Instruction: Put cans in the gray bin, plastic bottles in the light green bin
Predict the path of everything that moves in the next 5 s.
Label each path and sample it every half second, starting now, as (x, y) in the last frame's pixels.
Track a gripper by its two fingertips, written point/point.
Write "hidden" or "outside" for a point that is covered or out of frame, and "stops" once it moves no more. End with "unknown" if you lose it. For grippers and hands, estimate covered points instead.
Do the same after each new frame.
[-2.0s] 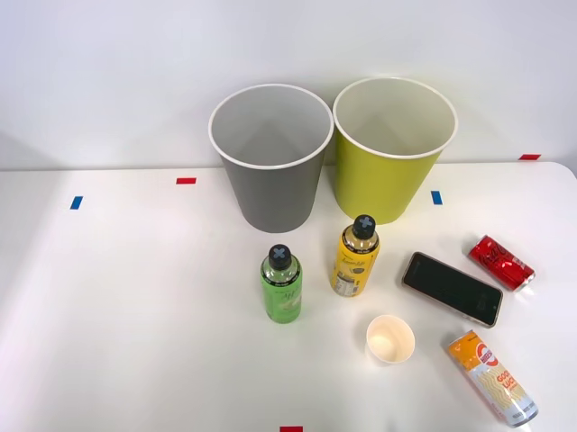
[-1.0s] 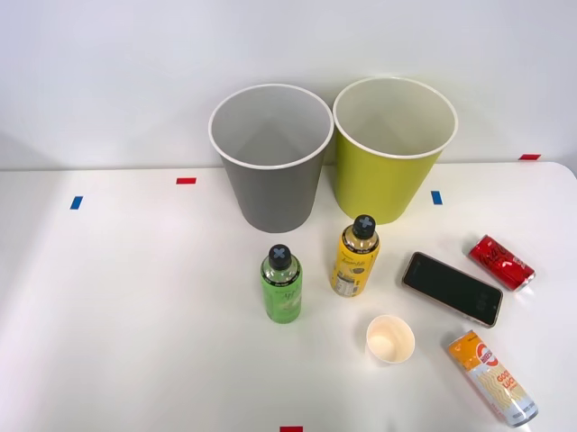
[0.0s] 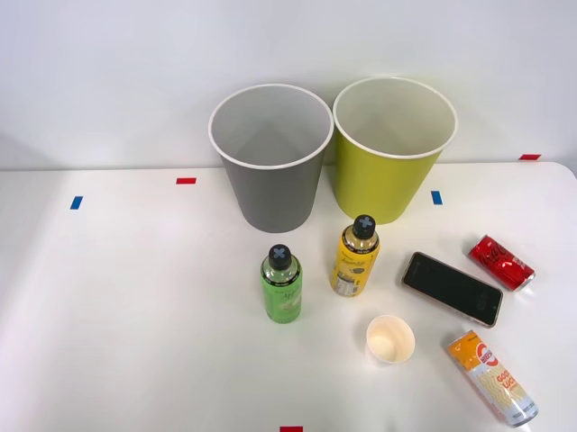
robot's right gripper: outside outside outside (460, 430)/(538, 417) (444, 379)/(512, 360) (461, 369)/(525, 341) (491, 376)/(559, 351) (460, 370)/(523, 348) (454, 364)/(514, 340) (454, 368)/(513, 342) (448, 364)/(506, 341)

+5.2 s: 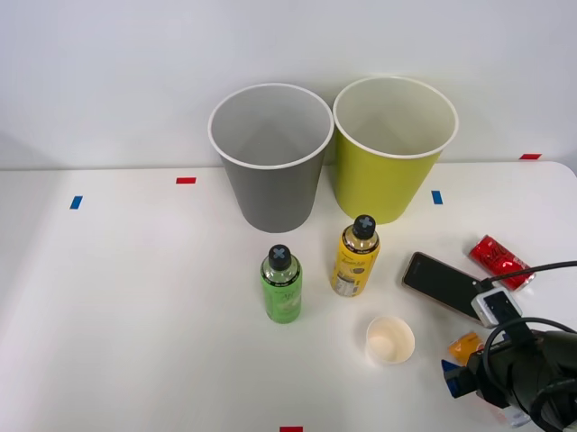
orange and white can: (493, 378) (493, 378) (493, 378) (493, 378) (493, 378) (493, 378) (476, 341) (458, 304) (439, 251) (415, 175) (375, 117)
robot's right gripper: (447, 363)/(505, 340) (442, 363)/(499, 341) (446, 362)/(504, 340) (449, 363)/(507, 343) (450, 364)/(506, 345) (473, 361)/(487, 356) (475, 358)/(475, 358) (440, 300)/(441, 300) (436, 231)/(437, 230) (414, 147)/(415, 146) (361, 72)/(361, 72)

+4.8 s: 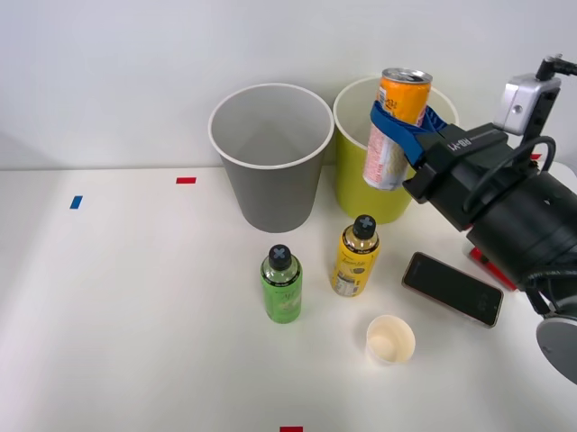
orange and white can: (396, 129) (343, 99) (291, 70) (275, 72) (262, 152) (256, 176) stops
robot's right gripper: (386, 103)/(387, 102) (318, 40)/(318, 40) (267, 36)/(268, 36) (262, 57)/(266, 56) (238, 57)/(285, 44) (261, 63)/(317, 31) (316, 129)/(369, 97) (397, 205)/(451, 181) (464, 235)/(517, 239) (480, 270)/(533, 286) (476, 282)/(533, 298)

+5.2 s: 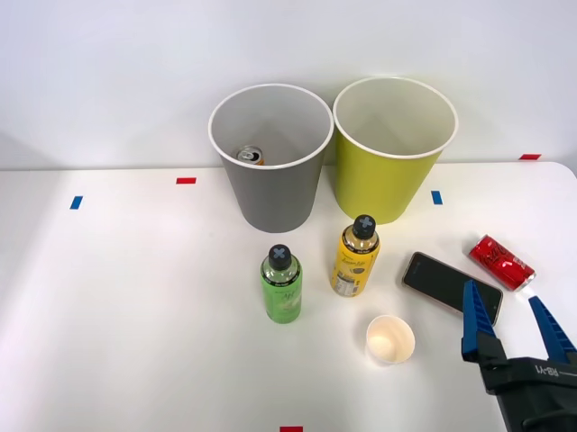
robot's right gripper: (473, 287)/(532, 301) (450, 327)/(521, 329) (435, 397)/(513, 394) (430, 424)/(507, 420) stops

